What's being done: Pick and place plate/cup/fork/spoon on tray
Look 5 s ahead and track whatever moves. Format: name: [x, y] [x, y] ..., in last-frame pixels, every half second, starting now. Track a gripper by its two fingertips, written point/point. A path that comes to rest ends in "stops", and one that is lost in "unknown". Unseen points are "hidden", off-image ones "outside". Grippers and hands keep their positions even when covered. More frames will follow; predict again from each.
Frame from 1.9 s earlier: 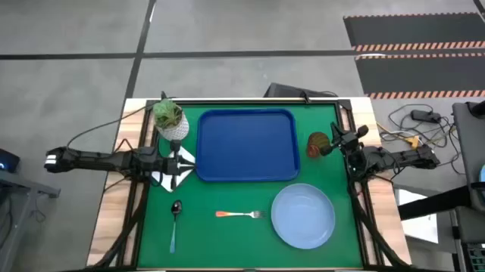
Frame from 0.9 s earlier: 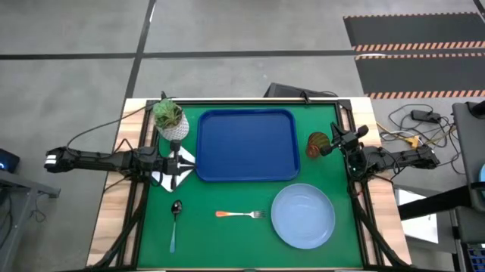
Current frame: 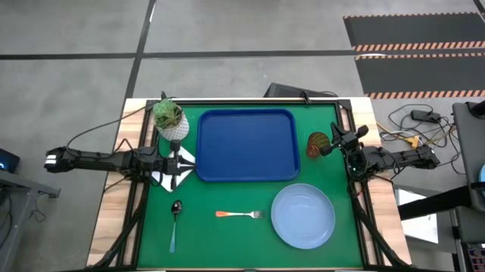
robot's left gripper: [198, 167]/[198, 167] [198, 167]/[198, 167] [199, 163]/[199, 163] [195, 157]/[195, 158] [193, 155]/[193, 156] [183, 149]/[183, 149] [196, 143]/[196, 143] [248, 146]/[248, 146] [278, 150]/[278, 151] [296, 153]/[296, 153] [313, 148]/[313, 148]
robot's right gripper: [329, 125]/[329, 125] [329, 125]/[329, 125] [329, 125]/[329, 125] [329, 125]/[329, 125] [323, 128]/[324, 128] [315, 142]/[315, 142] [324, 147]/[324, 147] [330, 151]/[330, 151] [336, 155]/[336, 155] [345, 161]/[345, 161] [347, 161]/[347, 161]

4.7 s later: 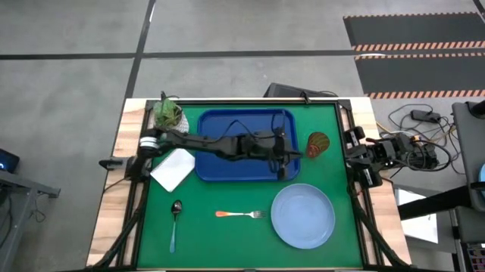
translucent red cup: [317, 144] [317, 144] [317, 144] [317, 144] [317, 144] [316, 144] [315, 144] [314, 144] [311, 142] [318, 133] [317, 134]
robot's left gripper: [302, 152]/[302, 152] [317, 150]/[317, 150] [317, 150]/[317, 153] [316, 147]/[315, 155] [312, 143]/[311, 151] [310, 144]/[310, 152] [311, 147]/[310, 155] [311, 150]/[311, 153] [312, 151]/[312, 151] [316, 140]/[316, 140] [315, 129]/[316, 136]

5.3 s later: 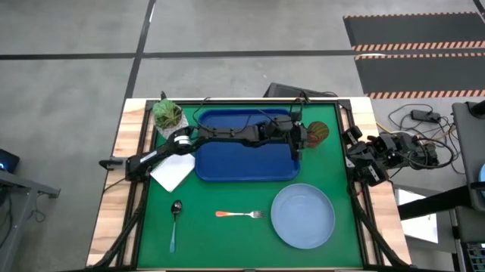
robot's left gripper: [314, 133]/[314, 139] [314, 134]/[315, 139] [309, 137]/[309, 143] [304, 139]/[305, 144] [309, 141]/[311, 145] [310, 142]/[313, 149] [313, 145]/[317, 152] [312, 149]/[316, 156] [312, 148]/[316, 154] [312, 149]/[314, 152] [315, 147]/[316, 150]

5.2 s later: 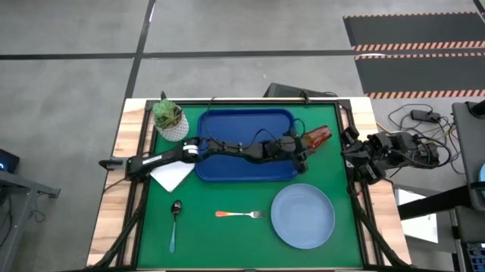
translucent red cup: [316, 138] [316, 138] [316, 138] [317, 138] [318, 138] [320, 138] [291, 128] [245, 127] [232, 129] [227, 133] [226, 134]
robot's left gripper: [312, 145]/[314, 149] [302, 130]/[303, 139] [308, 127]/[309, 139] [309, 129]/[310, 140] [308, 130]/[309, 135] [310, 130]/[310, 130] [291, 117]/[291, 118] [232, 114]/[232, 114] [220, 129]/[220, 129] stops
robot's right gripper: [337, 158]/[337, 157] [332, 160]/[332, 160] [331, 159]/[331, 159] [331, 157]/[331, 157] [331, 157]/[331, 157] [332, 157]/[331, 157] [332, 160]/[332, 160] [330, 161]/[330, 161] stops

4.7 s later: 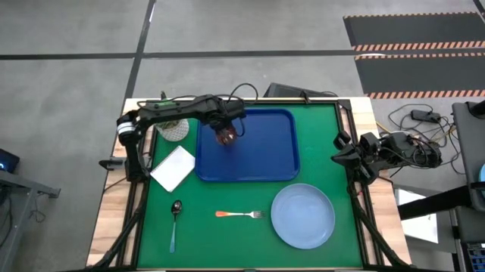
translucent red cup: [225, 134] [226, 134] [227, 136] [229, 138] [226, 133] [223, 129] [220, 124] hidden hidden [212, 116] [212, 116]
robot's left gripper: [221, 126]/[221, 126] [222, 126]/[222, 127] [221, 121]/[223, 124] [227, 133]/[227, 134] [225, 129]/[225, 129] [217, 115]/[217, 115] [218, 109]/[218, 110] [229, 133]/[229, 133] [216, 121]/[216, 121] [234, 138]/[234, 138] [239, 167]/[239, 167]
robot's right gripper: [328, 162]/[328, 162] [327, 163]/[327, 162] [327, 163]/[327, 163] [327, 163]/[327, 163] [327, 163]/[327, 163] [326, 163]/[326, 163] [326, 164]/[326, 163] [325, 165]/[325, 164] [324, 164]/[324, 164] [314, 162]/[314, 162] [306, 157]/[306, 157]

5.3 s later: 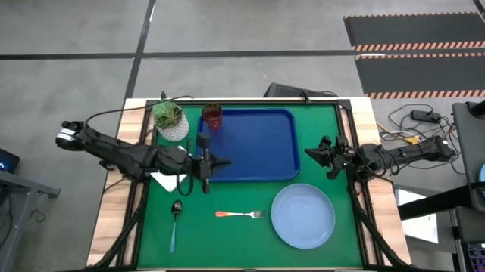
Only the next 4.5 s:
robot's left gripper: [231, 160]/[231, 160] [221, 154]/[221, 155] stops
robot's right gripper: [302, 154]/[301, 154] [293, 156]/[293, 156] [280, 158]/[280, 157] [280, 161]/[281, 159] [295, 188]/[296, 180] [305, 198]/[306, 190] [305, 200]/[306, 192] [306, 198]/[307, 194] [309, 199]/[309, 199] [312, 198]/[312, 198]

